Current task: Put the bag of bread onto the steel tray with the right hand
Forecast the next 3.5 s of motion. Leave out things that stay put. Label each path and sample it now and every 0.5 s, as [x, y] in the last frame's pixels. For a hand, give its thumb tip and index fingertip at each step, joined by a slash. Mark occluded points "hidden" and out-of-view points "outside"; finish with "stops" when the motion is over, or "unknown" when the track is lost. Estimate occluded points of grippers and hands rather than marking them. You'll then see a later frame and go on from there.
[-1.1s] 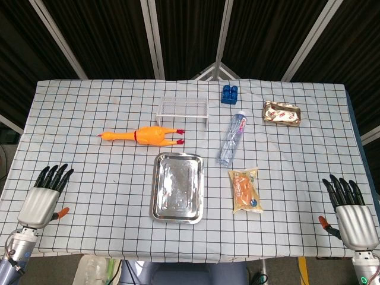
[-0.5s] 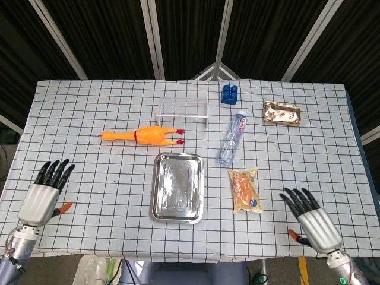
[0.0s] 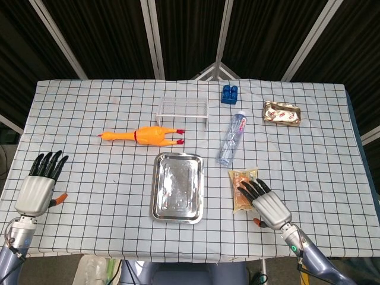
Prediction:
orange bag of bread: [246, 191] [245, 189] [243, 193] [226, 204] [197, 200] [185, 195] [189, 196] [188, 197]
left robot hand: [66, 195]/[68, 157] [63, 191]/[62, 153] [59, 191]/[58, 152] [60, 192]/[59, 153] [60, 191]/[58, 152] [59, 190]/[57, 151] [61, 192]/[60, 153] [63, 195]/[63, 156]
right robot hand: [254, 220]/[238, 188] [248, 208]/[232, 178] [243, 207]/[235, 186] [227, 217]/[216, 197] [200, 214]/[187, 192] [188, 207]/[171, 180] [202, 205]/[181, 171] [251, 204]/[240, 166]

